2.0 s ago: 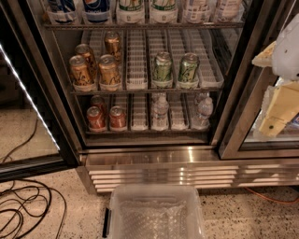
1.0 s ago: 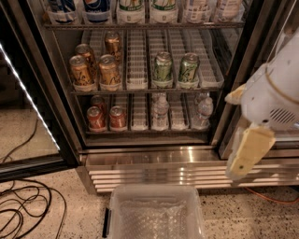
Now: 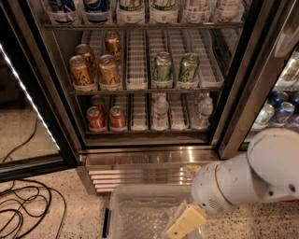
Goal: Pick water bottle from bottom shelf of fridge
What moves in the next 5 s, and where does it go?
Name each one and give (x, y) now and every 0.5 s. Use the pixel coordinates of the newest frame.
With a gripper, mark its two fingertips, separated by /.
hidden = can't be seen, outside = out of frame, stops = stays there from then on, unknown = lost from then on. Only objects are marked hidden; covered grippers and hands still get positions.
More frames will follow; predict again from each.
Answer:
robot gripper with yellow fingers: (166, 237)/(184, 169) (150, 235)/(176, 178) (147, 220)/(181, 171) (150, 203)/(190, 161) (156, 187)/(199, 152) (159, 176)/(206, 145) (158, 173)/(206, 144) (149, 168)/(198, 143) (144, 162)/(193, 140) (139, 154)/(190, 137) (139, 142)/(189, 130)

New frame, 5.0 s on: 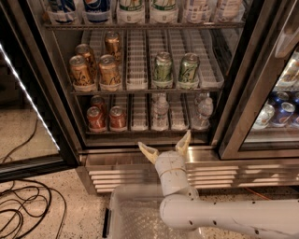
robot gripper with yellow fingers: (139, 142)/(189, 130) (137, 136)/(186, 126) (135, 131)/(183, 124) (134, 130)/(182, 124) (133, 128)/(179, 123) (135, 127)/(180, 121) (136, 124)/(180, 118) (137, 117)/(181, 114) (142, 112)/(179, 110) (147, 108)/(175, 107) (152, 108)/(171, 107)

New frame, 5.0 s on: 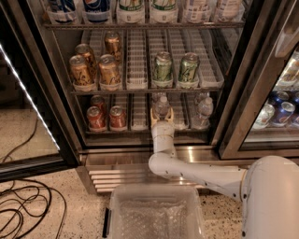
clear plastic water bottle: (162, 113) (164, 116) (166, 119) (169, 119) (173, 119) (182, 118) (199, 114) (200, 114) (197, 115) (190, 121) (179, 133)
robot gripper with yellow fingers: (152, 108)/(171, 107) (155, 111)/(173, 111) (157, 113)/(177, 114) (158, 114)/(180, 114) (161, 116)/(185, 114) (169, 117)/(195, 113) (186, 116)/(211, 108) (187, 119)/(211, 106) (184, 121)/(209, 106) (177, 127)/(201, 110) (168, 144)/(189, 120)

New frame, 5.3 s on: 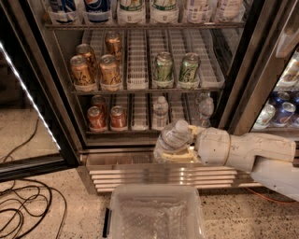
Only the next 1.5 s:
clear plastic water bottle: (171, 142) (172, 153) (174, 158) (175, 160)
robot gripper with yellow fingers: (163, 155)/(180, 127) (164, 169)/(178, 136) (165, 177)/(176, 140) (165, 180)/(174, 141)

